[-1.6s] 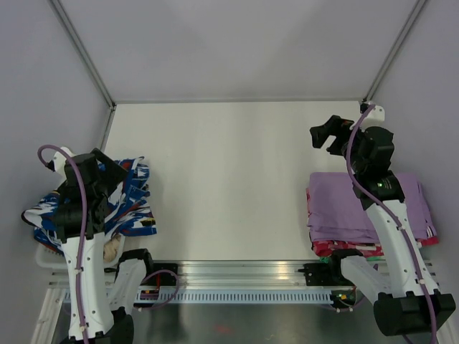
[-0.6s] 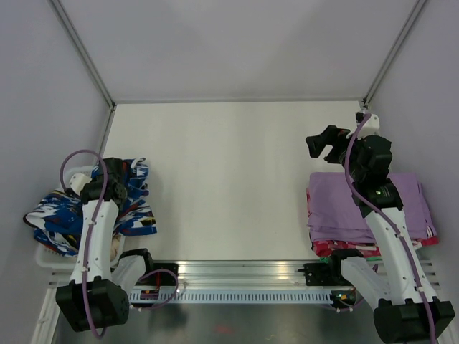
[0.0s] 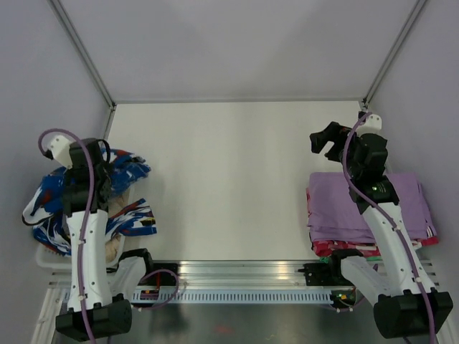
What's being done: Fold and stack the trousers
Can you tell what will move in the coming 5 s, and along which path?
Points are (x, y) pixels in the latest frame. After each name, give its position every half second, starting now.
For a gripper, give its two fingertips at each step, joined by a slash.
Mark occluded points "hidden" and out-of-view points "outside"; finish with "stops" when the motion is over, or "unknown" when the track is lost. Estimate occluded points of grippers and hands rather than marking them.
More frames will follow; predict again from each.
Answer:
blue patterned trousers: (89, 202) (134, 190) (178, 178) (223, 166) (240, 153) (241, 151) (241, 151) (241, 151) (240, 152) (237, 151) (228, 149)
robot's left gripper: (98, 168)/(99, 167) (184, 83)/(185, 82) (267, 93)/(268, 93) (274, 130)/(275, 129) (290, 107)/(290, 107) (267, 107)/(287, 101) (237, 107)/(261, 111) (204, 162)/(227, 163) (194, 172)/(218, 170) (189, 178)/(212, 174) (192, 186)/(214, 182)
robot's right gripper: (311, 135)/(334, 140) (324, 137)/(346, 150) (355, 132)/(377, 150) (344, 137)/(368, 153) (335, 148)/(358, 162) (330, 148)/(352, 161) (334, 134)/(353, 149) (325, 109)/(335, 125) (314, 95)/(322, 109) (316, 95)/(316, 95) (237, 77)/(237, 77)

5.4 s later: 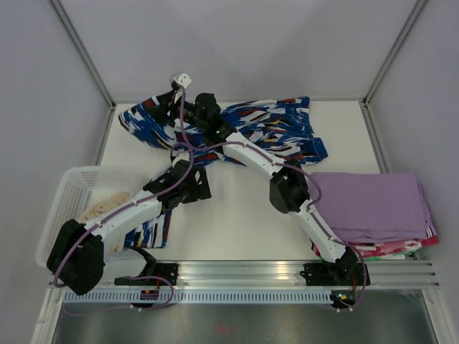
robot's left gripper: (187, 196)/(209, 191) (178, 192)/(200, 184) (149, 147)/(167, 130) (157, 155)/(157, 155) (143, 115)/(146, 112) (135, 146)/(150, 128) (139, 117)/(161, 116) (149, 127)/(167, 132) (151, 117)/(163, 120) (140, 122)/(140, 122) (98, 128)/(99, 126)
robot's right gripper: (145, 109)/(154, 99) (186, 106)/(203, 96) (284, 94)/(306, 97) (295, 108)/(315, 114) (292, 114)/(311, 121) (292, 112)/(310, 119) (292, 111)/(310, 119) (292, 113)/(310, 120) (291, 113)/(310, 120) stops

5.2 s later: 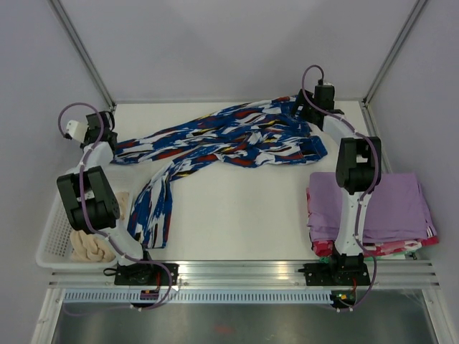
blue patterned trousers: (225, 152) (225, 152) (230, 152) (242, 151) (253, 147) stops
robot's left gripper: (105, 148)/(108, 138) (107, 138)/(114, 118) (115, 132)/(126, 114) (131, 125)/(145, 111) (150, 113)/(167, 105) (155, 120)/(173, 117) (154, 130)/(165, 127) (139, 135)/(140, 134) (138, 138)/(144, 124) (161, 109)/(161, 109) (162, 138)/(162, 138)
robot's right gripper: (291, 111)/(309, 118) (293, 106)/(309, 112) (300, 115)/(300, 115) (353, 128)/(353, 128) (341, 121)/(352, 126) (343, 106)/(359, 114) (340, 110)/(355, 117) (335, 113)/(350, 121) (329, 115)/(343, 123) (329, 114)/(329, 114) (328, 124)/(328, 124)

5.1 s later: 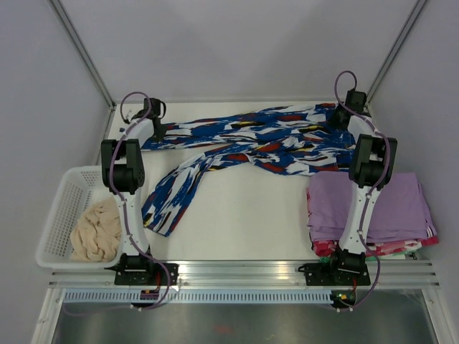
robot's left gripper: (162, 139)/(162, 139) (165, 125)/(165, 125) (172, 116)/(172, 116) (176, 111)/(176, 111) (164, 89)/(171, 77) (155, 170)/(170, 162) (159, 181)/(174, 179) (181, 191)/(195, 191) (180, 198)/(190, 199) (182, 201)/(193, 202) (182, 203)/(194, 204)
robot's right gripper: (329, 123)/(329, 123) (329, 122)/(329, 122) (335, 116)/(335, 116) (340, 110)/(341, 110) (334, 68)/(352, 73) (303, 131)/(319, 135) (302, 143)/(318, 147) (301, 147)/(317, 152) stops

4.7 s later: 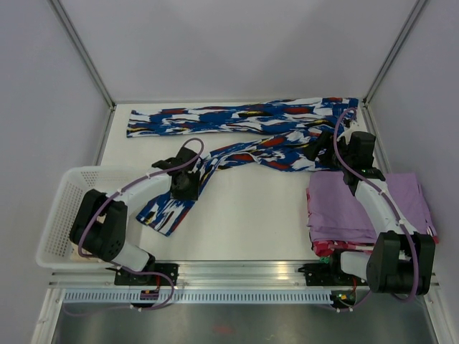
robot's left gripper: (183, 199)/(195, 199) (183, 205)/(192, 206) (182, 186)/(182, 186) (171, 148)/(171, 148) (176, 174)/(183, 181) (160, 167)/(184, 164) (162, 194)/(173, 172) (168, 200)/(167, 177) (169, 195)/(167, 176) (167, 195)/(167, 187) (166, 198)/(167, 188)
robot's right gripper: (302, 150)/(318, 156) (302, 150)/(318, 156) (302, 150)/(318, 156) (302, 150)/(319, 156) (301, 149)/(316, 155) (294, 149)/(309, 154) stops

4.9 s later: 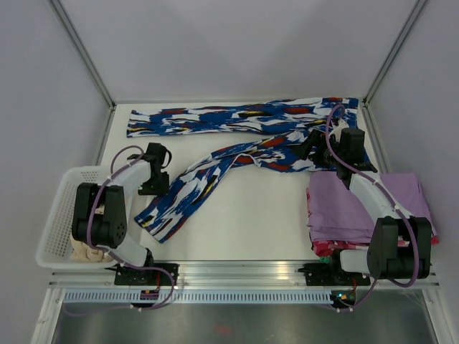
blue patterned trousers: (251, 144) (250, 143) (248, 141) (245, 138) (243, 138) (241, 138) (240, 139) (239, 141) stops
robot's left gripper: (167, 195)/(167, 188) (167, 192)/(167, 192) (154, 148)/(154, 148) (144, 139)/(144, 139) (134, 153)/(154, 150) (139, 156)/(145, 153) (153, 152)/(153, 152) (153, 161)/(153, 161) (150, 169)/(150, 169) (158, 147)/(158, 147) (167, 167)/(167, 167)
robot's right gripper: (292, 151)/(308, 156) (292, 151)/(308, 156) (292, 150)/(308, 156) (292, 152)/(308, 158) (292, 153)/(308, 159) (306, 154)/(319, 160) (318, 154)/(320, 154) (324, 166)/(324, 166) (325, 172)/(325, 172) (322, 132)/(322, 132) (328, 155)/(328, 155)

